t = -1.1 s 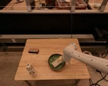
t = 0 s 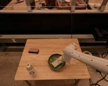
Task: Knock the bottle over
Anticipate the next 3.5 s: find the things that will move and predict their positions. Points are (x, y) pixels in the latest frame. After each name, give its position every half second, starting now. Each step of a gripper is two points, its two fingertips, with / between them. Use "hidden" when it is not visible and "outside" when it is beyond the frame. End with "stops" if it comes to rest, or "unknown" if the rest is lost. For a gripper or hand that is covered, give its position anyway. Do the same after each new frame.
robot's right gripper: (69, 64)/(58, 61) (69, 64)/(58, 61) (69, 64)/(58, 61) (60, 64)/(53, 62) (48, 66)/(47, 65) (47, 72)/(47, 72) (42, 78)/(41, 78) outside

